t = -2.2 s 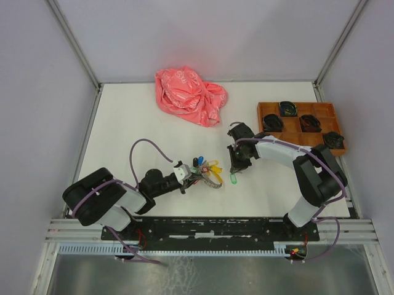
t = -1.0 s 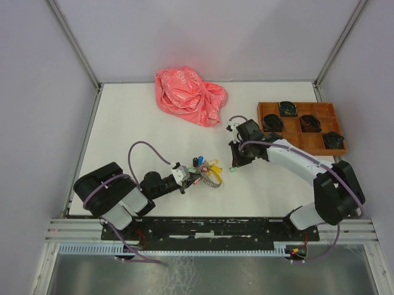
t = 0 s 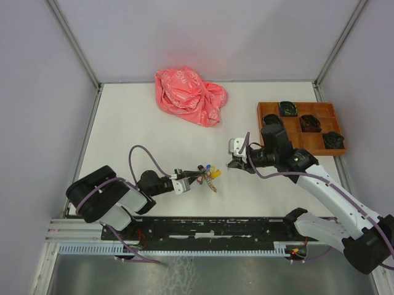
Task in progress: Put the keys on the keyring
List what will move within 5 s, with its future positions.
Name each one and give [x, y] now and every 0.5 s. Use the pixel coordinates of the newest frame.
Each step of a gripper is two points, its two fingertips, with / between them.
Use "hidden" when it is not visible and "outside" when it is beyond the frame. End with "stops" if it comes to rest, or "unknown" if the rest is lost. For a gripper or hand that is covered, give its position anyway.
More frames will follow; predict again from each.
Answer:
keyring with colorful tagged keys: [209, 176] [210, 181] [213, 181] [213, 181] [213, 181] [213, 181] [213, 181] [213, 181] [212, 180] [213, 179] [217, 179]
key with green tag: [229, 167] [221, 170] [216, 179] [213, 178] [212, 178] [211, 178] [210, 178] [209, 178] hidden hidden hidden
robot's left gripper: [206, 172]/[206, 172] [206, 173]/[206, 173] [206, 180]/[206, 180] [206, 180]/[206, 180] [206, 180]/[206, 180] [206, 180]/[206, 180] [207, 181]/[207, 181] [206, 179]/[206, 179] [205, 176]/[205, 176] stops
robot's right gripper: [228, 165]/[228, 165] [220, 168]/[220, 168] [216, 174]/[216, 174] [212, 177]/[212, 177] [212, 178]/[212, 178] [211, 179]/[211, 179] [210, 180]/[210, 180] [209, 179]/[209, 179] [209, 178]/[209, 178] [209, 175]/[209, 175] [214, 178]/[214, 178]

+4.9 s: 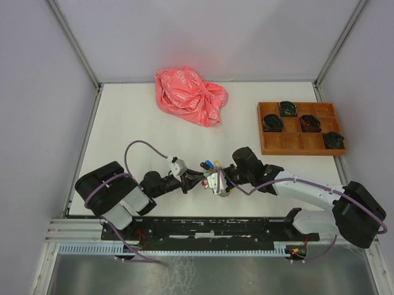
robot's left gripper: [204, 174]/[205, 176] [209, 179]/[211, 185] [213, 181]/[214, 185] [215, 182]/[215, 182] [214, 179]/[214, 179] [214, 179]/[214, 180] [214, 183]/[215, 187] [217, 183]/[217, 186] [218, 184]/[218, 184] [216, 184]/[216, 184] [216, 182]/[216, 182]
robot's right gripper: [214, 178]/[214, 178] [217, 180]/[217, 180] [217, 180]/[217, 180] [216, 180]/[216, 180] [219, 179]/[219, 179] [218, 180]/[218, 180] [221, 181]/[221, 181] [220, 182]/[220, 182] stops

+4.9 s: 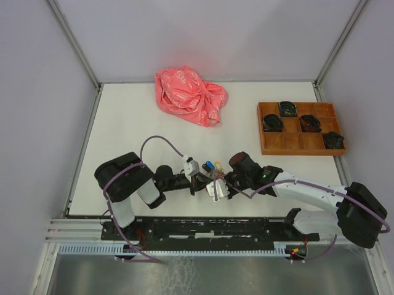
robot's right gripper: [221, 185]/[221, 185] [222, 187]/[221, 180] [217, 184]/[216, 179] [216, 185]/[216, 180] [214, 184]/[213, 180] [214, 181]/[214, 181] [216, 182]/[216, 182] [216, 183]/[216, 183] [216, 183]/[216, 183] [218, 181]/[218, 181] [215, 180]/[215, 180]

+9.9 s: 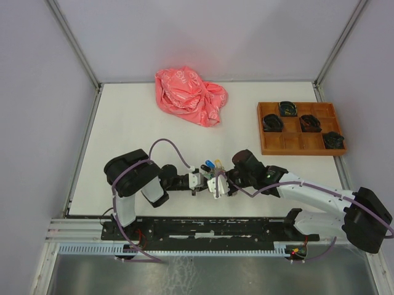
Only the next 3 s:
keyring with colorful tagged keys: [219, 179] [219, 178] [218, 176] [213, 171] [211, 169] stops
robot's left gripper: [218, 185]/[218, 185] [218, 181]/[218, 181] [215, 179]/[215, 179] [205, 165]/[205, 165] [187, 148]/[198, 154] [142, 135]/[164, 139] [136, 137]/[159, 140]
robot's right gripper: [220, 181]/[220, 181] [224, 180]/[224, 180] [224, 184]/[223, 176] [228, 168]/[241, 150] [248, 154]/[270, 145] [268, 143]/[294, 139] [278, 141]/[304, 140]

